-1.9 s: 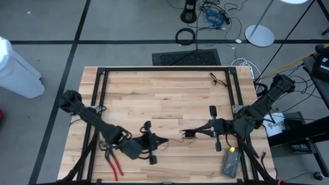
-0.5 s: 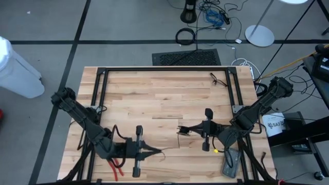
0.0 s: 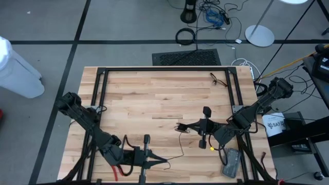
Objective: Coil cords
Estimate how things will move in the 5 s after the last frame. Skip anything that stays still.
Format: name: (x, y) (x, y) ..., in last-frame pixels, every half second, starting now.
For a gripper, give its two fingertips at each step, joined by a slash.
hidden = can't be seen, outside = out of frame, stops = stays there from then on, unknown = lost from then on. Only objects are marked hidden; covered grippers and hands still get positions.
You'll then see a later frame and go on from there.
black wire spool: (182, 128) (182, 128) (185, 129) (188, 132) stops
thin dark cord: (178, 153) (185, 156) (189, 139) (178, 139) (177, 134) stops
robot's left gripper: (168, 161)/(168, 161) (177, 167)/(177, 167) (179, 165)/(178, 169) (177, 149)/(178, 154) (179, 147)/(180, 152) (184, 142)/(186, 150) (184, 138)/(186, 145) (185, 135)/(187, 142) (186, 136)/(187, 141) (186, 137)/(187, 140) (183, 138)/(183, 138)
robot's right gripper: (187, 126)/(187, 126) (187, 125)/(187, 125) (191, 128)/(191, 128) (194, 130)/(194, 130) stops

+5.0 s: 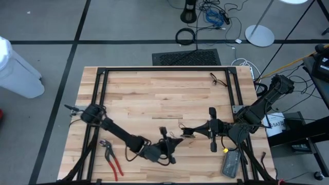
black wire spool: (188, 133) (188, 133) (187, 132) (187, 131) (187, 129) (188, 128) (193, 133) (194, 135) stops
thin dark cord: (177, 135) (169, 134) (168, 147) (170, 158) (185, 158) (196, 160) (193, 155) (184, 149) (177, 145) (179, 145) (180, 141)
robot's left gripper: (183, 138)/(183, 138) (167, 136)/(167, 136) (157, 147)/(157, 147) (166, 166)/(166, 166) (185, 168)/(185, 168) outside (191, 171)/(191, 171) (181, 158)/(181, 159) (174, 150)/(173, 156) (171, 148)/(172, 155) (182, 146)/(183, 153)
robot's right gripper: (193, 130)/(193, 130) (193, 130)/(193, 130) (192, 130)/(192, 130) (192, 128)/(192, 128) (192, 126)/(192, 126) (193, 126)/(193, 126) (199, 131)/(199, 131) (201, 134)/(201, 134) stops

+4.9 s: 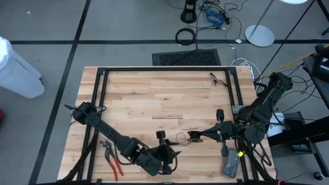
black wire spool: (195, 137) (195, 137) (194, 134) (189, 123) (188, 102) (186, 87) (178, 93) (176, 100) stops
thin dark cord: (180, 141) (180, 142) (181, 141) (179, 140) (176, 125) (181, 107) (176, 112) (177, 115) stops
robot's left gripper: (180, 144)/(181, 151) (184, 143)/(186, 151) (185, 141)/(187, 147) (182, 129)/(183, 133) (170, 107)/(171, 111) (166, 94)/(167, 98) (168, 102)/(169, 106) (173, 109)/(174, 115) (171, 111)/(173, 117) (172, 119)/(173, 125) (172, 117)/(173, 123)
robot's right gripper: (201, 134)/(201, 134) (201, 134)/(201, 134) (200, 130)/(200, 130) (195, 120)/(195, 120) (194, 98)/(194, 98) (191, 86)/(191, 86) (181, 92)/(181, 92) (181, 98)/(181, 98) stops

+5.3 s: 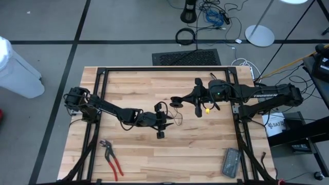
black wire spool: (176, 102) (176, 103) (176, 103) (176, 104) (172, 102) (168, 100) (165, 99) (169, 99) (178, 102) (182, 104) (181, 105)
thin dark cord: (176, 117) (170, 115) (165, 113) (159, 110) (160, 116) (161, 122) (163, 126) (168, 124) (172, 124) (175, 122) (176, 122)
robot's left gripper: (173, 118)/(173, 123) (171, 117)/(171, 117) (160, 109)/(160, 109) (154, 110)/(154, 110) (149, 114)/(149, 114) (152, 126)/(152, 126) (159, 133)/(159, 133) (165, 132)/(165, 133) (159, 119)/(159, 123) (163, 113)/(164, 118) (164, 112)/(166, 118)
robot's right gripper: (181, 99)/(181, 99) (181, 99)/(181, 99) (181, 100)/(181, 100) (180, 101)/(180, 101) (174, 101)/(174, 101) (171, 96)/(171, 96) (170, 96)/(170, 96) (175, 97)/(175, 97) (186, 99)/(186, 99) stops

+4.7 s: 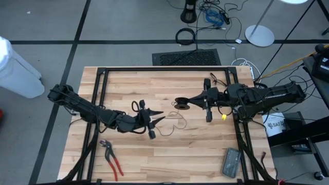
black wire spool: (181, 104) (181, 105) (180, 106) (180, 107) (179, 107) (179, 107) (179, 107) (179, 106) (179, 106) (178, 107) (175, 107)
thin dark cord: (175, 122) (176, 123) (177, 123) (177, 123) (177, 123) (177, 123) (176, 123) (175, 123) (172, 121) (163, 118) (158, 115)
robot's left gripper: (164, 112)/(165, 117) (166, 109)/(168, 116) (171, 108)/(174, 115) (174, 109)/(177, 116) (175, 113)/(177, 120) (176, 114)/(177, 120) (176, 114)/(178, 120) (177, 116)/(177, 118) (174, 116)/(174, 116) (159, 112)/(159, 112) (159, 116)/(159, 116)
robot's right gripper: (187, 101)/(187, 101) (187, 101)/(187, 101) (185, 103)/(185, 103) (184, 104)/(184, 104) (184, 104)/(184, 104) (184, 104)/(184, 104) (184, 103)/(184, 103) (184, 103)/(184, 103) (184, 103)/(184, 103) (184, 104)/(184, 104) (178, 104)/(178, 104)

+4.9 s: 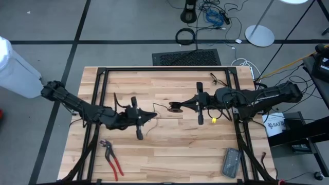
black wire spool: (175, 107) (172, 104) (168, 101) (169, 101) (178, 100) (187, 104) (190, 105) stops
thin dark cord: (156, 114) (166, 121) (176, 127) (179, 129) (176, 127) (174, 120) (172, 119) (172, 128) stops
robot's left gripper: (157, 114)/(157, 114) (168, 125)/(168, 125) (184, 140)/(184, 140) (187, 141)/(187, 141) (181, 136)/(181, 136) (169, 130)/(169, 130) (161, 124)/(161, 126) (158, 125)/(158, 130) (171, 122)/(171, 128) (178, 118)/(180, 127) (181, 117)/(183, 127)
robot's right gripper: (180, 104)/(180, 104) (174, 100)/(174, 100) (174, 98)/(174, 98) (175, 98)/(175, 98) (184, 98)/(184, 98) (194, 102)/(194, 102) stops

